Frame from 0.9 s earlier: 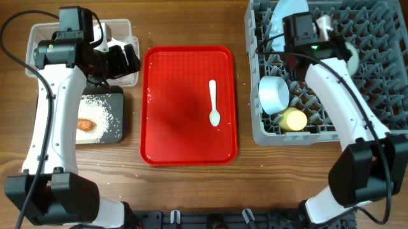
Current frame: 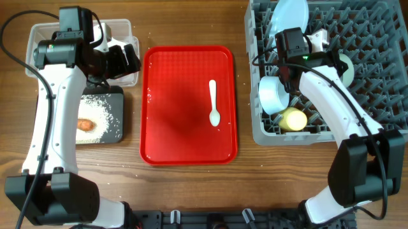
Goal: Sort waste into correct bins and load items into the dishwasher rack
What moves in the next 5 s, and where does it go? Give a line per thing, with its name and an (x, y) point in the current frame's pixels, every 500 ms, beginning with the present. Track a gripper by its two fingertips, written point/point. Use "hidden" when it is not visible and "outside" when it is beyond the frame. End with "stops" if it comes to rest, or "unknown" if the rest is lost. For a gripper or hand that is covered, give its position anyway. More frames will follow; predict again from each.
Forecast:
pale green bowl: (337, 70) (313, 87) (306, 91) stops
white plastic spoon: (214, 104) (214, 104) (214, 104) (214, 104) (214, 104) (214, 104) (214, 104) (221, 108) (224, 109) hidden (226, 94)
robot's right gripper: (346, 66)/(346, 66) (293, 77)/(315, 63) (259, 63)/(296, 51) (173, 95)/(200, 89) (166, 95)/(192, 90) (181, 95)/(211, 89) (205, 107)/(222, 102) (217, 112)/(218, 112) (217, 119)/(235, 115) (216, 128)/(234, 125) (218, 116)/(219, 116)

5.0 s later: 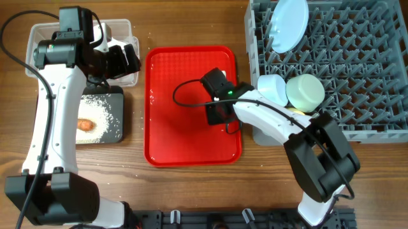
white plastic spoon: (226, 94) (253, 97) (316, 101) (367, 104) hidden (340, 115) stops
robot's left gripper: (109, 74)/(140, 64) (109, 74)/(140, 64) (109, 74)/(140, 64) (109, 74)/(140, 64) (109, 74)/(140, 64) (109, 74)/(140, 64) (109, 74)/(140, 64) (109, 74)/(140, 64) (97, 102)/(133, 102) (106, 117)/(139, 119) (109, 121)/(141, 122)
robot's right gripper: (219, 116)/(219, 116) (225, 105)/(225, 105) (332, 95)/(332, 95) (324, 107)/(328, 113) (318, 85)/(356, 97) (315, 97)/(362, 92) (285, 120)/(320, 113) stops

